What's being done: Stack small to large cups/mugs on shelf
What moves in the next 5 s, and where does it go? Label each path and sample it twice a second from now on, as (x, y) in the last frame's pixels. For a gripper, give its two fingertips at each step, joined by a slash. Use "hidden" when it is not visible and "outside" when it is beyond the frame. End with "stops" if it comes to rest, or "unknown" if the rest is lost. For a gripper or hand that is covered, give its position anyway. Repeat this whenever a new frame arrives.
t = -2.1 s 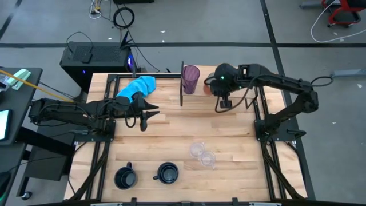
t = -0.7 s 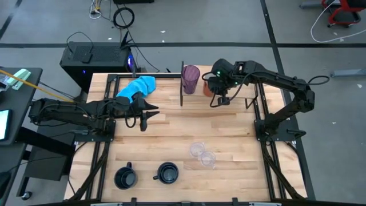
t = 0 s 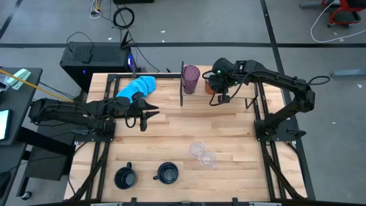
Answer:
robot's right gripper: (214, 89)/(214, 84) (214, 88)/(215, 79) (226, 79)/(230, 70) (230, 79)/(234, 74) (227, 81)/(231, 77) (223, 78)/(226, 73) (226, 74)/(228, 69) (222, 71)/(224, 65) (223, 63)/(225, 57) (209, 80)/(209, 74) (209, 80)/(209, 74)

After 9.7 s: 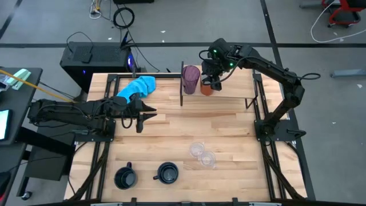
robot's left gripper: (156, 110)/(157, 114) (156, 110)/(157, 114) (156, 110)/(157, 114) (156, 109)/(156, 113) (156, 110)/(157, 114) (156, 120)/(156, 124) (155, 145)/(155, 147) (147, 166)/(148, 169) (150, 173)/(152, 179) (151, 173)/(154, 182) (157, 168)/(159, 174)
robot's right gripper: (202, 81)/(202, 75) (202, 81)/(202, 75) (210, 76)/(210, 70) (215, 85)/(215, 78) (199, 120)/(197, 114) (196, 140)/(194, 133) (199, 141)/(197, 134) (201, 139)/(200, 132) (203, 133)/(202, 126) stops

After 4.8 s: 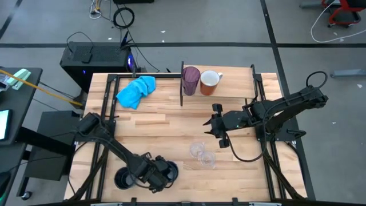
dark blue mug: (168, 172) (173, 163) (177, 154) (182, 144) (184, 138) (184, 133) (183, 131) (184, 131) (184, 130) (186, 129) (188, 129)
robot's left gripper: (154, 170)/(157, 177) (161, 163)/(163, 167) (167, 152)/(168, 155) (169, 141)/(170, 144) (170, 132)/(171, 135) (170, 124)/(172, 131) (174, 113)/(176, 119) (173, 112)/(175, 118) (168, 120)/(169, 125) (173, 119)/(174, 122) (176, 119)/(177, 121)

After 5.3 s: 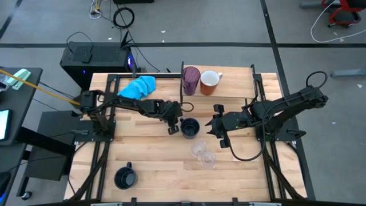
robot's left gripper: (178, 120)/(178, 121) (184, 115)/(185, 116) (186, 114)/(187, 115) (175, 124)/(175, 125) (179, 130)/(180, 130) (182, 126)/(182, 126) (182, 123)/(182, 123) (181, 122)/(181, 122) (179, 132)/(179, 132) stops
robot's right gripper: (207, 133)/(206, 126) (207, 133)/(206, 126) (203, 130)/(203, 123) (204, 123)/(204, 118) (200, 122)/(201, 117) (200, 125)/(200, 121) (199, 129)/(200, 124) (200, 131)/(200, 126) (200, 123)/(201, 118) stops

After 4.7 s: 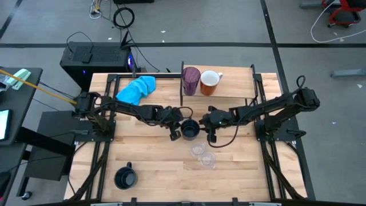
dark blue mug: (190, 129) (190, 130) (189, 130) (189, 131) (189, 132) (188, 132) (187, 132) (188, 132) (189, 131) (190, 131) (201, 129)
robot's left gripper: (180, 126)/(181, 127) (180, 131)/(180, 132) (180, 128)/(180, 128) (180, 125)/(180, 125) (176, 129)/(176, 129) (175, 128)/(175, 128) (172, 131)/(172, 131) (174, 132)/(174, 133) (176, 132)/(176, 133) (172, 130)/(172, 131) (172, 128)/(172, 128)
robot's right gripper: (199, 129)/(199, 124) (200, 124)/(201, 119) (199, 128)/(200, 124) (199, 134)/(200, 129) (200, 128)/(200, 122) (198, 129)/(197, 121) (197, 130)/(196, 122) (195, 132)/(194, 123) (194, 131)/(194, 126) (199, 127)/(199, 125) (212, 125)/(212, 124)

